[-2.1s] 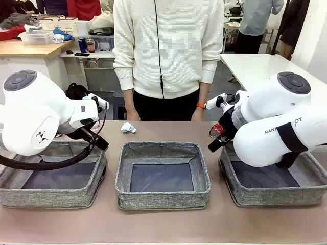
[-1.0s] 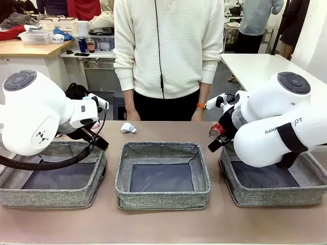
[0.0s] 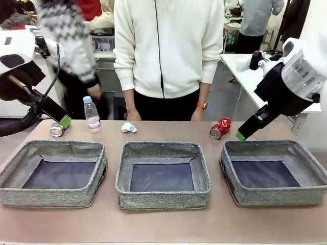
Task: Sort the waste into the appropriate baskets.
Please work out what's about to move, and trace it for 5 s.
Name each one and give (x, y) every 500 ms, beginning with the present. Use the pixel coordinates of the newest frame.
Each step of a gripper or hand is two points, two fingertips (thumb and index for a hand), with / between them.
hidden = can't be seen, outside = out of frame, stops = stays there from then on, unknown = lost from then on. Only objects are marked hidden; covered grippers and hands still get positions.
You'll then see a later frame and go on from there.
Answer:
hand on the left: (139, 124)/(135, 131) (139, 124)/(135, 131) (140, 124)/(136, 131) (143, 118)/(140, 125) (154, 96)/(153, 103) (144, 103)/(131, 116) stops
robot's left gripper: (64, 123)/(43, 110) (63, 124)/(46, 115) outside/(7, 74) (7, 47)/(29, 78) outside/(16, 71) outside/(19, 72) outside/(18, 73) (65, 69)/(55, 84) (115, 103)/(95, 105) (115, 104)/(95, 106) (127, 111)/(103, 113)
robot's right gripper: (261, 121)/(239, 136) (258, 138)/(243, 153) (305, 107)/outside outside outside outside outside outside outside stops

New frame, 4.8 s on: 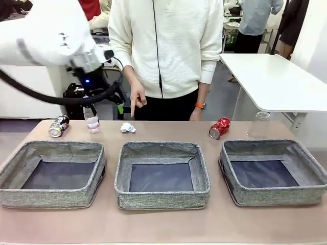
crumpled white paper: (128, 128) (128, 128) (128, 128) (128, 128) (128, 128) (128, 128) (127, 127) (128, 127) (127, 127) (122, 113) (119, 91)
hand on the left: (145, 104)/(132, 116) (146, 104)/(133, 116) (147, 104)/(134, 117) (147, 104)/(134, 117) (147, 104)/(134, 117) (147, 104)/(134, 117) (147, 104)/(134, 117) (146, 104)/(134, 117) (146, 104)/(133, 117) (139, 109)/(142, 114) (125, 122)/(122, 129)
hand on the right: (190, 125)/(193, 132) (191, 125)/(194, 132) (191, 125)/(194, 132) (190, 125)/(193, 132) (190, 125)/(193, 132) (190, 125)/(193, 132) (190, 125)/(193, 132) (189, 125)/(192, 132) (188, 125)/(191, 132) (186, 125)/(189, 132) (179, 123)/(182, 130)
robot's left gripper: (121, 112)/(96, 114) (134, 113)/(112, 113) (135, 115)/(115, 116) (136, 120)/(117, 121) (135, 128)/(117, 128) (136, 129)/(117, 129) (133, 129)/(120, 129) (129, 130)/(124, 130) (127, 130)/(125, 130) (122, 118)/(119, 118) (119, 94)/(116, 94)

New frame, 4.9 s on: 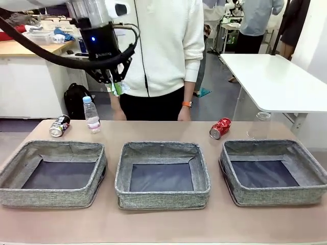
crumpled white paper: (118, 88) (121, 101) (136, 77) (152, 54) (164, 35) (165, 35) (165, 35) (165, 35) (165, 35) (165, 37) (169, 48)
hand on the left: (125, 122)/(122, 129) (124, 122)/(121, 130) (129, 123)/(125, 130) (133, 123)/(130, 130) (138, 124)/(133, 131) (139, 123)/(134, 130) (145, 116)/(142, 123) (162, 102)/(157, 112) (168, 111)/(159, 126) (169, 115)/(158, 130) (169, 115)/(158, 131)
hand on the right: (179, 123)/(182, 130) (178, 124)/(181, 131) (183, 124)/(186, 131) (187, 124)/(190, 131) (191, 125)/(194, 132) stops
robot's left gripper: (120, 95)/(117, 95) (120, 105)/(117, 105) (130, 81)/(126, 81) (155, 48)/(151, 48) (166, 42)/(162, 42) (166, 42)/(162, 43) (166, 42)/(162, 43) (166, 42)/(162, 43) (166, 42)/(162, 43) (166, 42)/(162, 43) (170, 50)/(166, 50)

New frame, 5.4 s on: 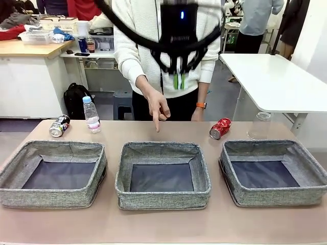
crumpled white paper: (180, 81) (167, 115) (154, 149) (148, 161) (142, 185) (152, 186) stops
hand on the left: (169, 116)/(158, 132) (168, 117)/(157, 132) (167, 117)/(156, 133) (165, 117)/(155, 133) (163, 116)/(154, 130) (153, 112)/(147, 124) (127, 122)/(124, 130) (126, 122)/(123, 130) (131, 122)/(127, 130) (135, 122)/(130, 130) (138, 122)/(134, 130)
hand on the right: (192, 124)/(195, 131) (191, 124)/(194, 131) (190, 124)/(193, 132) (190, 124)/(193, 132) (189, 124)/(192, 131) (186, 124)/(189, 131) (178, 122)/(181, 129) (177, 123)/(180, 130) (181, 123)/(184, 130) (197, 116)/(204, 123) (220, 105)/(235, 112)
robot's left gripper: (181, 88)/(177, 89) (151, 157)/(148, 157) (153, 162)/(150, 162) (157, 159)/(146, 161) (163, 153)/(138, 157) (169, 139)/(140, 146) (120, 59)/(107, 86) (61, 35)/(74, 78) (69, 24)/(79, 67) stops

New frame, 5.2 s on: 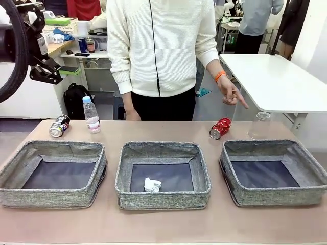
robot's right gripper: outside outside (317, 86)/outside (299, 43)/(307, 51) (317, 56)/(324, 69) (290, 102)/(288, 115) (289, 101)/(287, 114) (288, 102)/(286, 109) (285, 108)/(283, 115) (279, 112)/(278, 120) (267, 118)/(268, 125)

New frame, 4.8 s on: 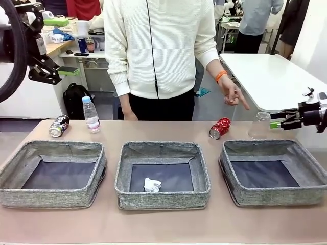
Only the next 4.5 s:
clear plastic cup: (260, 127) (258, 127) (256, 127) (255, 127) (256, 126) (264, 119) (276, 108) (299, 85) (298, 85) (290, 71)
hand on the left: (137, 124)/(133, 131) (137, 124)/(133, 131) (137, 124)/(133, 131) (137, 124)/(133, 131) (137, 124)/(133, 131) (136, 124)/(131, 131) (133, 123)/(129, 131) (127, 123)/(124, 130) (130, 123)/(126, 130) (141, 124)/(137, 131)
hand on the right: (231, 101)/(249, 109) (232, 101)/(249, 110) (231, 102)/(248, 110) (231, 102)/(249, 110) (230, 103)/(246, 111) (221, 110)/(234, 114) (208, 116)/(217, 118) (185, 122)/(188, 129) (187, 123)/(190, 131) (195, 126)/(198, 133)
robot's right gripper: (272, 116)/(271, 124) (262, 119)/(263, 126) (257, 120)/(257, 127) (254, 119)/(254, 125) (252, 120)/(252, 124) (254, 122)/(254, 122) (270, 102)/(270, 102) (287, 86)/(287, 86) (290, 87)/(290, 87) (282, 76)/(282, 76)

